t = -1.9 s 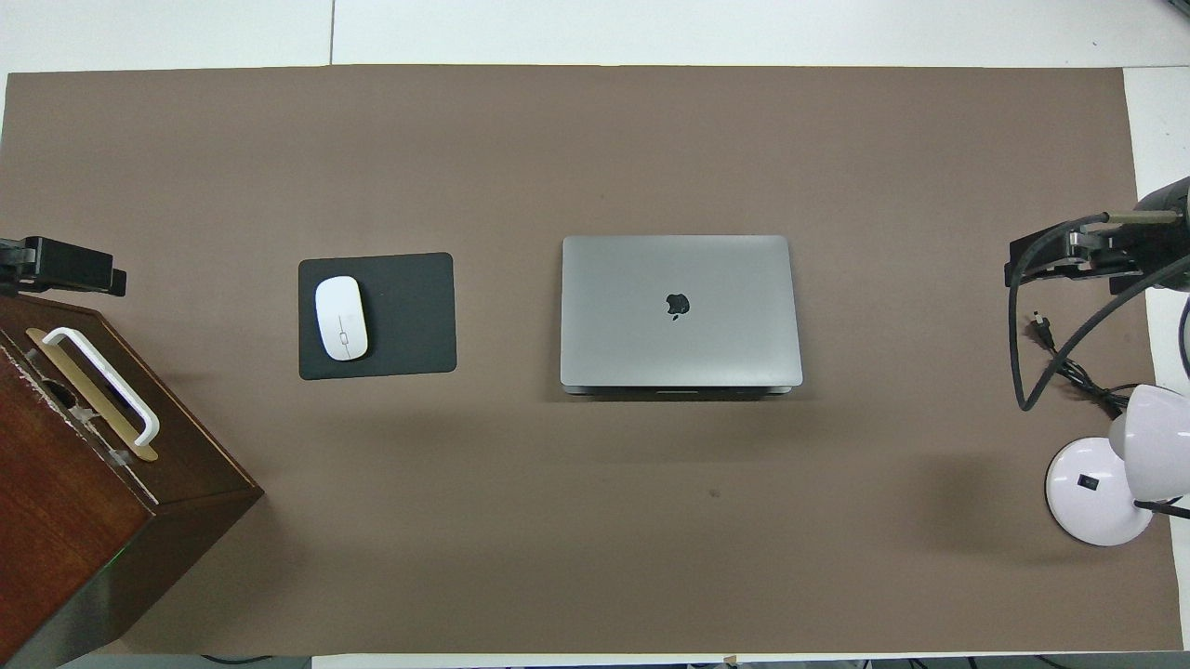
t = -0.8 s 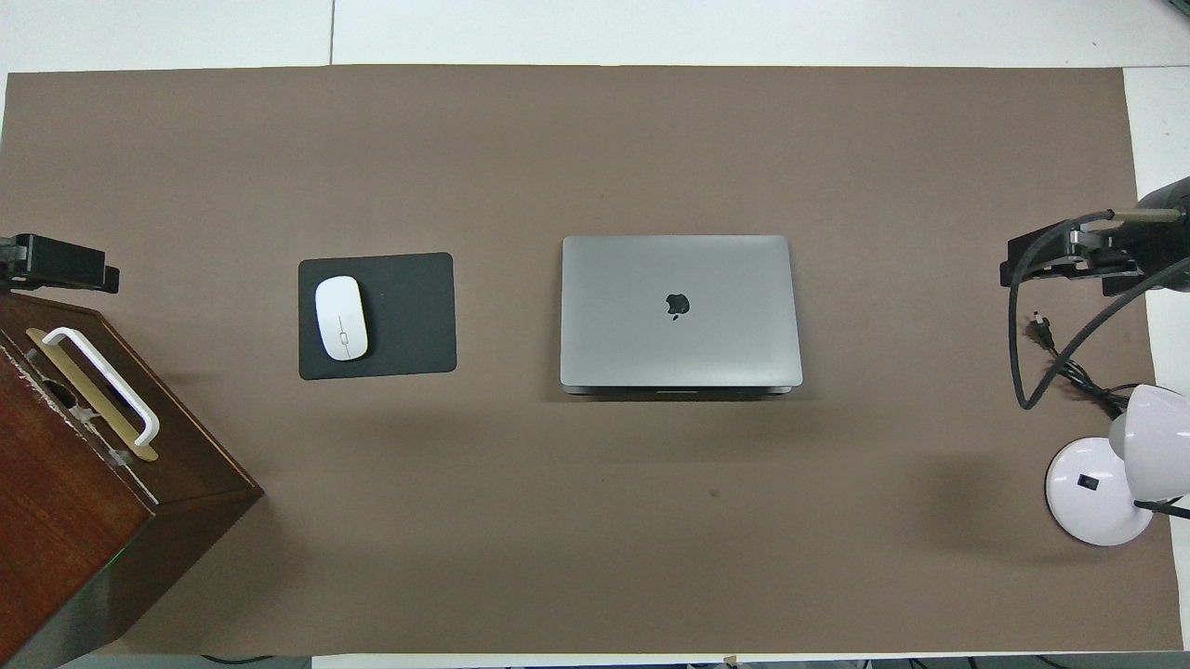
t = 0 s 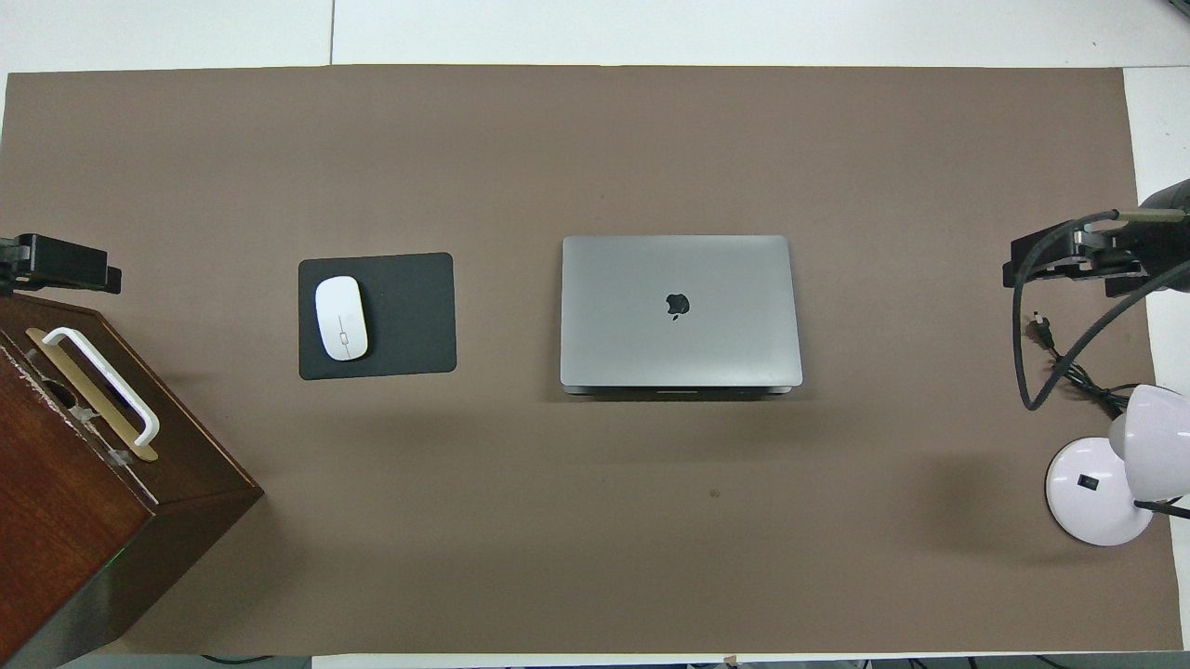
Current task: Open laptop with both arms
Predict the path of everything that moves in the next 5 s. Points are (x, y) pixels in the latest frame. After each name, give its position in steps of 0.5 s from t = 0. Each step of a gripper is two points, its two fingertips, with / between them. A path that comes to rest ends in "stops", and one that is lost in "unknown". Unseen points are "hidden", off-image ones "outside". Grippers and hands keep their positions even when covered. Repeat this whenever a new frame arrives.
robot's left gripper: (98, 277)/(36, 284) (79, 263)/(79, 263) (90, 230)/(89, 230) (194, 225)/(193, 225) (320, 251)/(319, 251) (418, 319)/(418, 319) (480, 356)/(479, 356) (516, 370)/(515, 369) (542, 388)/(542, 387) (551, 389)/(551, 389) (562, 375)/(562, 374)
robot's right gripper: (1109, 280)/(1011, 271) (1052, 265)/(954, 269) (964, 242)/(881, 250) (857, 273)/(779, 292) (805, 305)/(735, 350) (789, 322)/(732, 375) (781, 346)/(734, 401) (771, 359)/(727, 414) (762, 366)/(722, 422) stops

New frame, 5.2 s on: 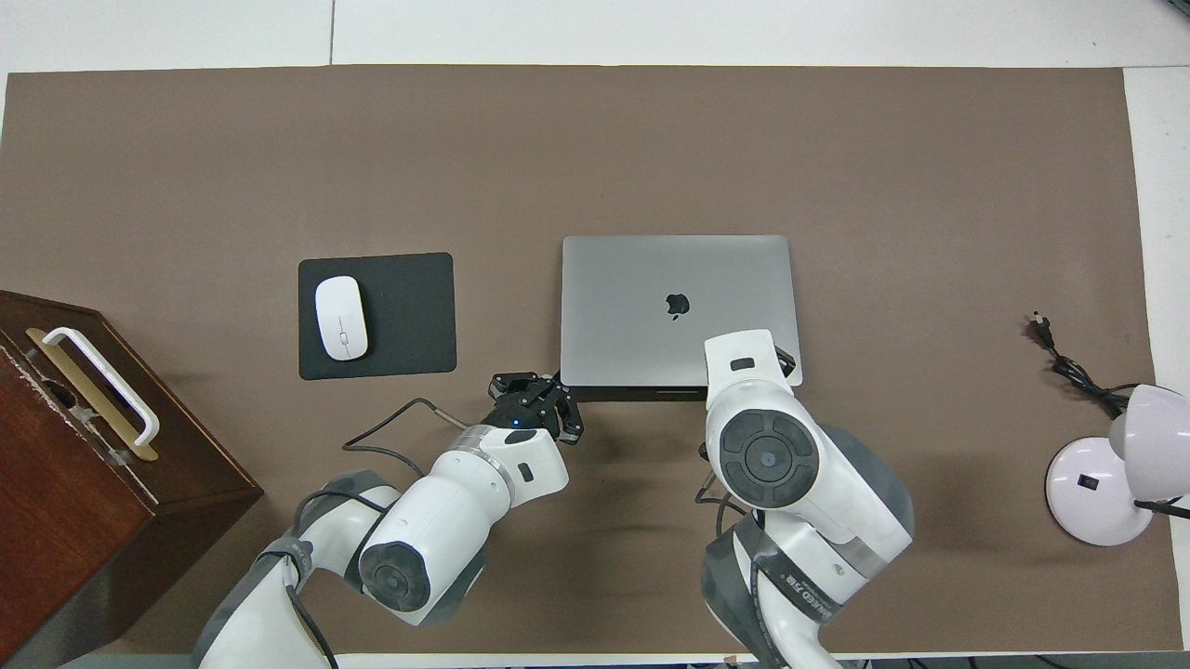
robot's right gripper: (762, 370)/(723, 425) (762, 370)/(723, 426) (762, 370)/(723, 426) (762, 370)/(722, 426) (762, 370)/(722, 426) (760, 370)/(721, 426) (751, 367)/(713, 422) (749, 353)/(710, 407) (752, 333)/(714, 389) (750, 327)/(712, 384) (750, 323)/(712, 381)

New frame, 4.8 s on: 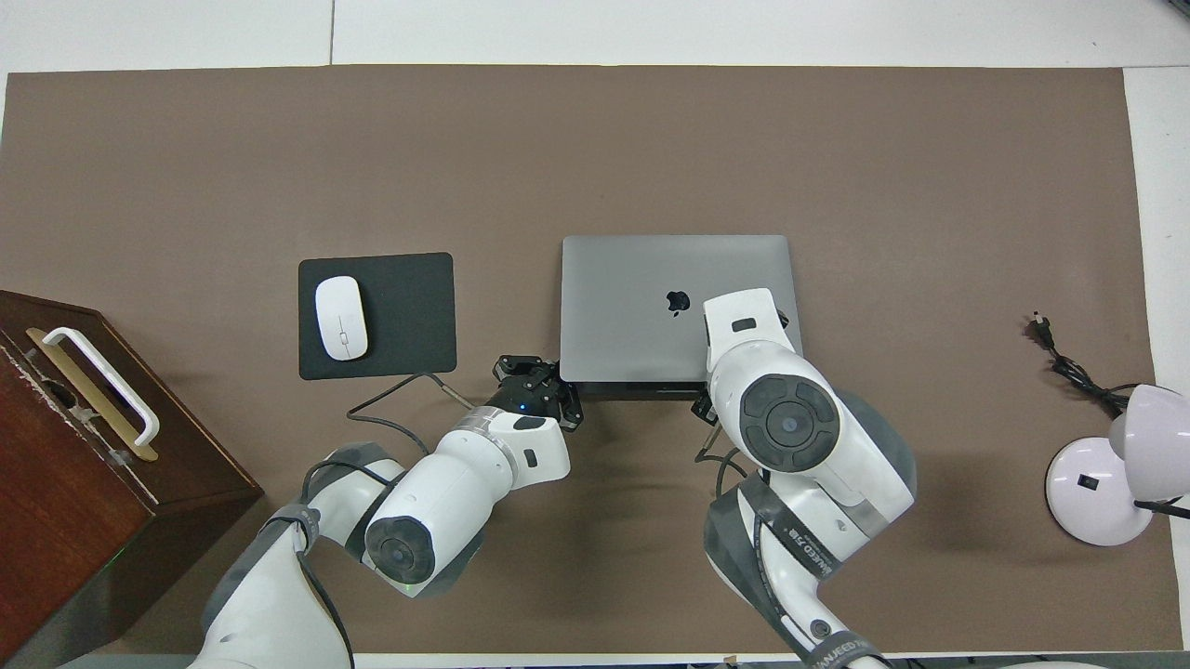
silver laptop: (679, 314) (679, 314) (679, 314) (679, 314) (679, 312) (681, 299) (683, 286) stops
robot's right gripper: (750, 325)/(712, 382) (750, 318)/(713, 377) (770, 262)/(728, 322) (792, 220)/(746, 282) (833, 169)/(784, 237) (865, 135)/(812, 202) (884, 109)/(829, 175) (871, 114)/(816, 178) (901, 143)/(840, 210) (934, 198)/(866, 262) (998, 301)/(905, 342)

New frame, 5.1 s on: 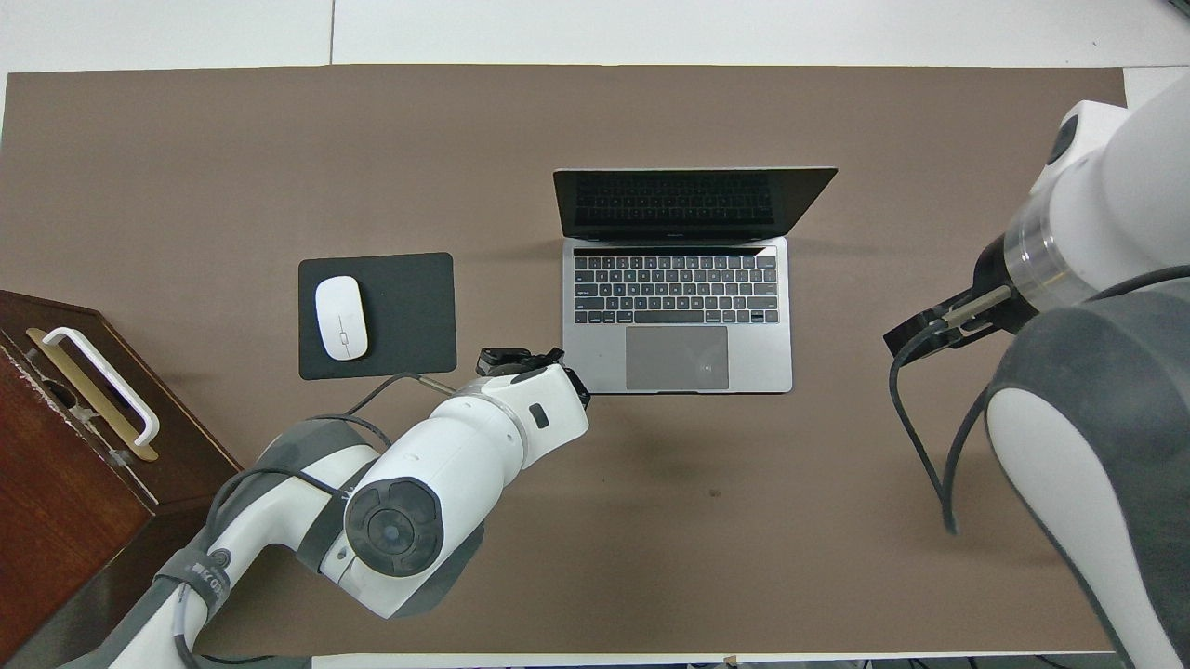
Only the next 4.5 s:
robot's left gripper: (557, 353)/(556, 353) (546, 358)/(515, 347) (478, 389)/(391, 366) (305, 337)/(208, 340) (153, 298)/(56, 326) (111, 283)/(7, 309) (129, 311)/(27, 321) (136, 305)/(37, 313) (143, 293)/(43, 299) (143, 291)/(44, 298)
robot's right gripper: (1002, 308)/(908, 347) (1031, 325)/(940, 350) (1039, 319)/(945, 335) (1100, 305)/(1002, 308) (1125, 304)/(1024, 303) (1123, 317)/(1022, 317) (1105, 303)/(1004, 305) (1096, 293)/(998, 294) stops

